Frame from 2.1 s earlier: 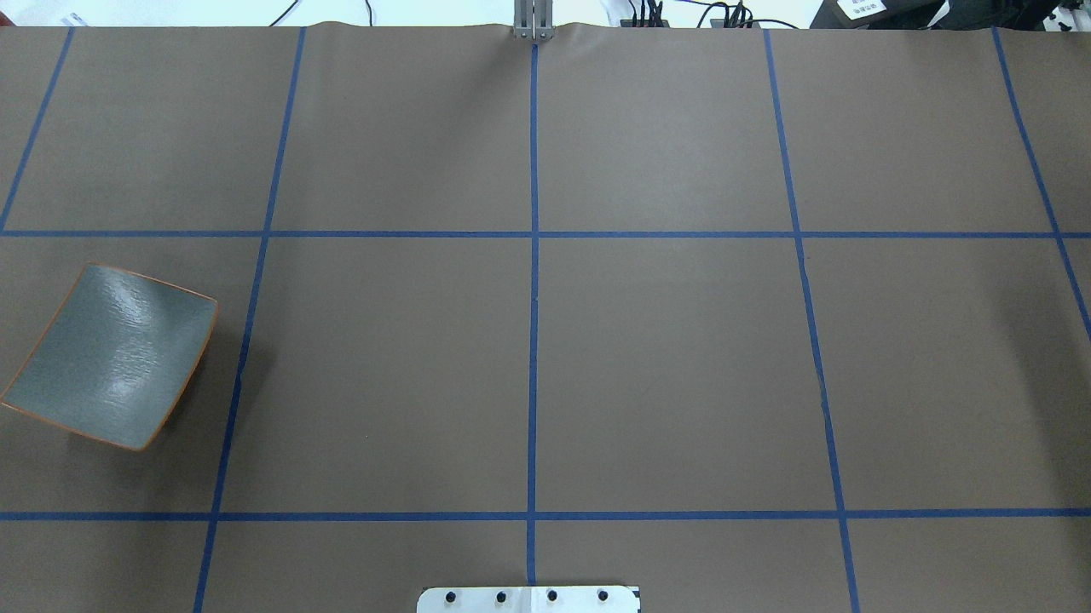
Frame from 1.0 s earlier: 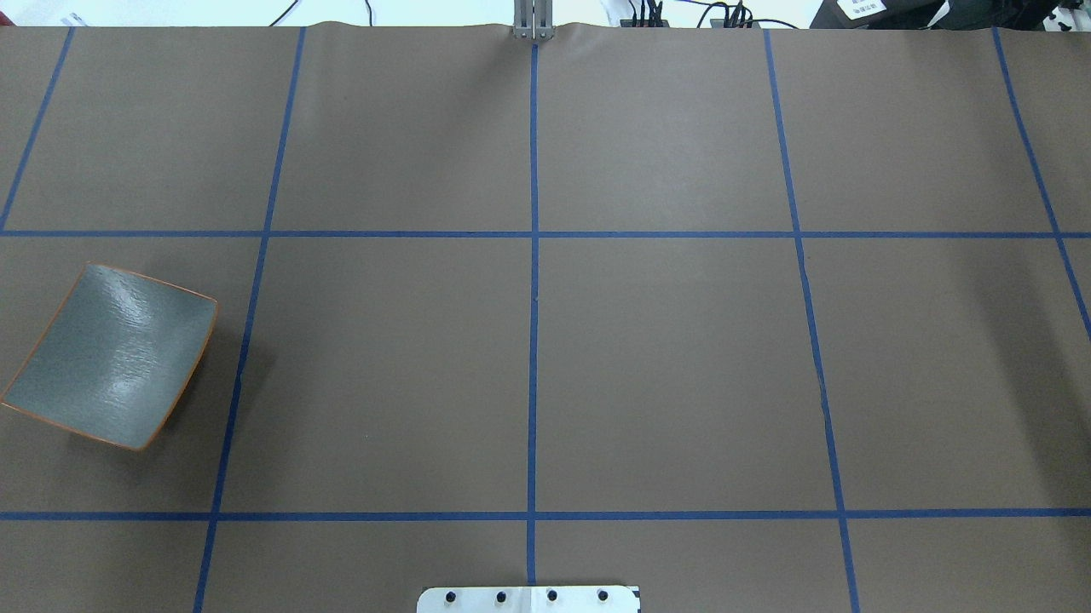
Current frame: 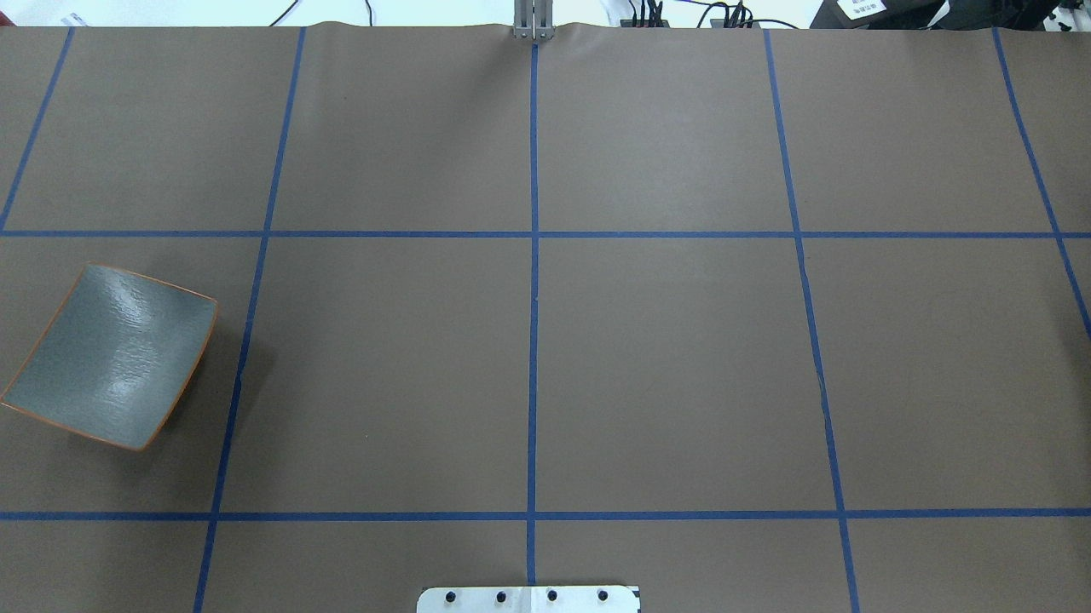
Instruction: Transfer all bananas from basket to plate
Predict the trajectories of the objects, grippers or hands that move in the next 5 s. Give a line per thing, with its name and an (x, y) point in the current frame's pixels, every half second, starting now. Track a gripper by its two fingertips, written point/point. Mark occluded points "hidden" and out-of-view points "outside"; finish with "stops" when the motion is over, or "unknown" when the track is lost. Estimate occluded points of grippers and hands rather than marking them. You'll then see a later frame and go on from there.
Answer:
slim yellow banana: hidden hidden hidden hidden hidden hidden hidden hidden (1046, 122) (887, 137) (670, 164)
robot's left gripper: outside outside outside outside outside outside outside outside outside outside/(7, 140) (119, 143)/(160, 159)
robot's right gripper: outside outside outside outside outside outside outside outside outside (859, 105)/(885, 117) (647, 140)/(673, 157)

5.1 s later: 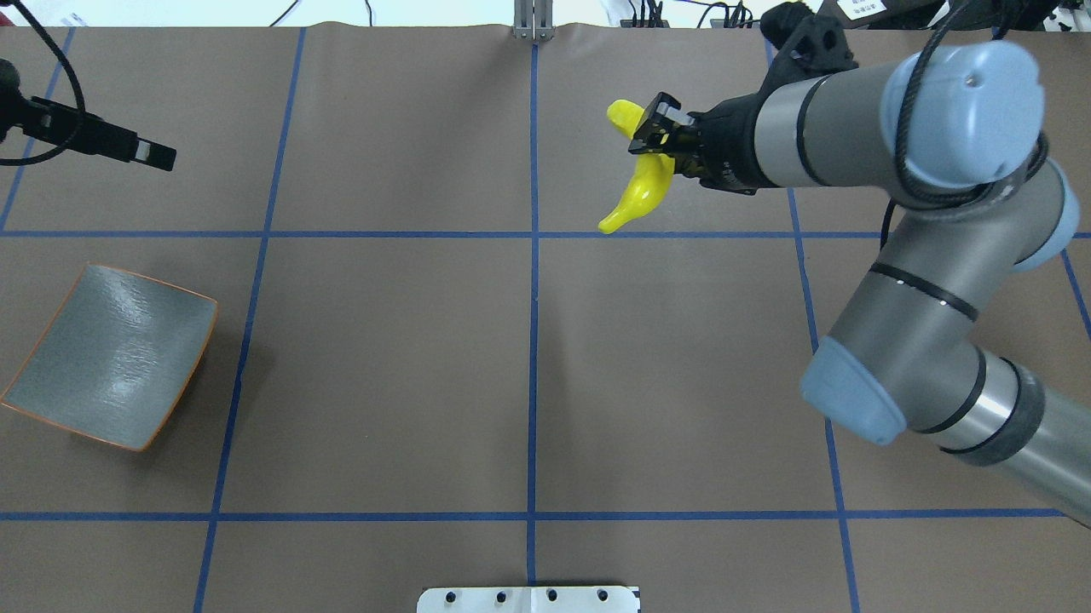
slim yellow banana: (643, 167) (536, 201) (476, 217) (464, 224) (451, 232) (439, 246) (433, 252) (430, 256) (419, 263) (300, 297) (188, 311)
robot's left gripper: (138, 148)/(179, 162) (261, 183)/(303, 191) (331, 232)/(371, 246) (378, 271)/(413, 293) (409, 282)/(438, 301) (414, 282)/(442, 300) (424, 285)/(444, 298) (429, 288)/(443, 296) (406, 296)/(421, 303) (289, 328)/(302, 335) (160, 347)/(172, 355)
robot's right gripper: (631, 147)/(657, 164) (531, 176)/(559, 196) (479, 189)/(508, 211) (465, 192)/(494, 215) (453, 206)/(483, 228) (442, 219)/(473, 241) (436, 227)/(467, 249) (433, 225)/(467, 248) (452, 189)/(528, 235) (590, 159)/(660, 196) (742, 172)/(812, 192)

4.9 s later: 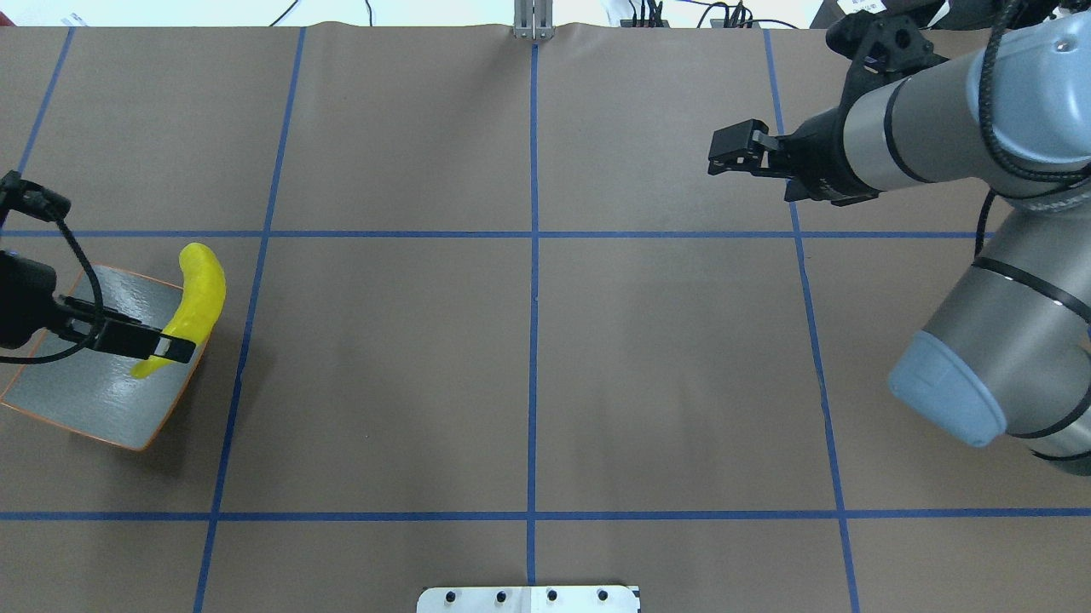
slim yellow banana: (193, 310) (160, 319) (127, 329) (117, 334) stops
robot's left gripper: (179, 344)/(192, 352) (86, 355)/(100, 365) (67, 360)/(83, 371) (48, 342)/(83, 374) (28, 318)/(54, 348) stops
robot's right gripper: (718, 167)/(788, 191) (889, 195)/(961, 194) (1058, 226)/outside outside outside outside outside outside outside outside outside

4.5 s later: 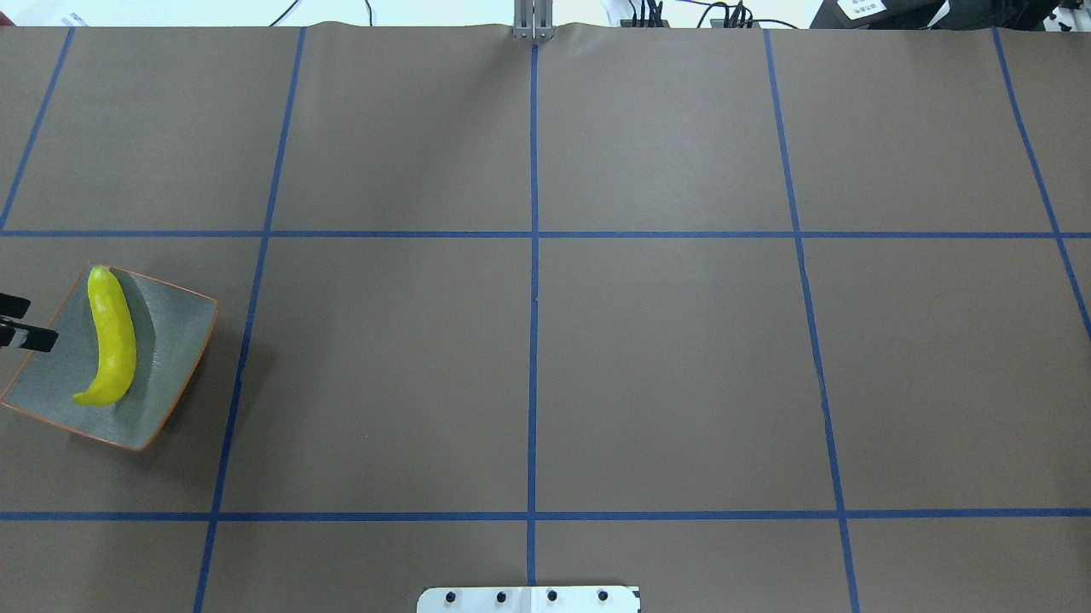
large yellow banana: hidden hidden hidden hidden hidden hidden (1019, 152) (845, 140) (671, 161) (556, 198) (527, 222)
robot's left gripper: (28, 310)/(53, 341) (30, 309)/(55, 341) (30, 310)/(55, 341) (29, 310)/(55, 341) (35, 308)/(60, 338) (84, 278)/(112, 299) (168, 253)/(199, 264) (305, 244)/(347, 235) (370, 266)/(419, 241) (416, 299)/(469, 274) (431, 307)/(485, 283)
robot's right gripper: outside outside outside outside outside outside (1029, 138)/(1059, 145) (837, 119)/(866, 134) (667, 149)/(695, 166) (561, 183)/(592, 203) (532, 209)/(563, 228)

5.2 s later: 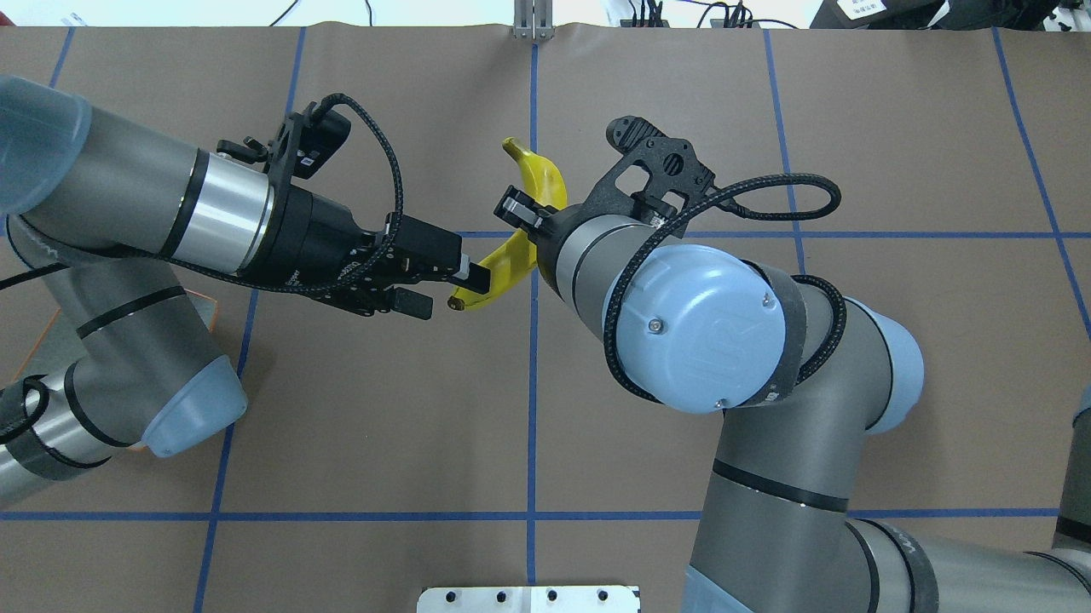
large yellow banana: (520, 228) (508, 234) (503, 235) (500, 235) (468, 241) (402, 256) (336, 270) (232, 308) (157, 332) (138, 353) (135, 362)
robot's left gripper: (434, 307)/(486, 284) (445, 301)/(488, 284) (448, 302)/(490, 286) (462, 311)/(493, 301) (475, 317)/(498, 311) (449, 320)/(471, 313) (335, 333)/(355, 325) (206, 378)/(225, 371) (133, 400)/(154, 394) (114, 396)/(137, 391) (86, 380)/(130, 374)
robot's right gripper: (527, 214)/(558, 233) (514, 221)/(546, 240) (504, 221)/(537, 241) (503, 220)/(535, 241) (502, 221)/(534, 240) (494, 198)/(569, 241) (609, 183)/(685, 220) (740, 189)/(818, 205) (866, 184)/(946, 181) (959, 175)/(1038, 161) (1068, 170)/outside

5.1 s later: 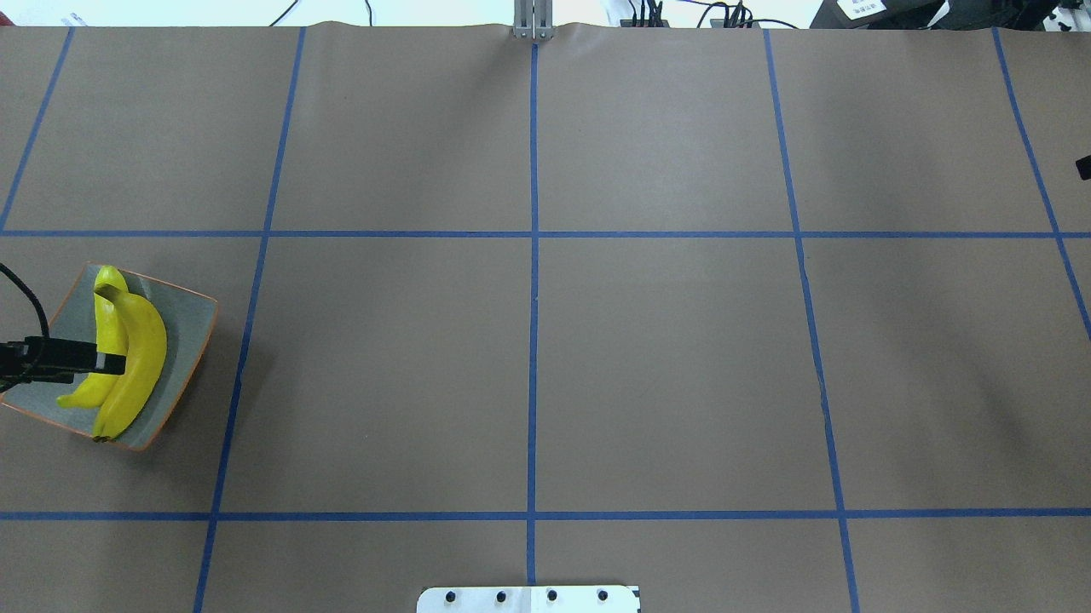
robot's left gripper: (79, 374)/(124, 367) (62, 341)/(104, 333) (72, 332)/(113, 325) (76, 328)/(117, 321) (79, 325)/(120, 319) (84, 322)/(124, 315) (89, 319)/(129, 312) (90, 318)/(130, 312) (90, 319)/(130, 312) (95, 319)/(135, 313) (125, 321)/(164, 315)
robot's right gripper: (1083, 172)/outside outside outside outside outside outside outside outside outside outside outside

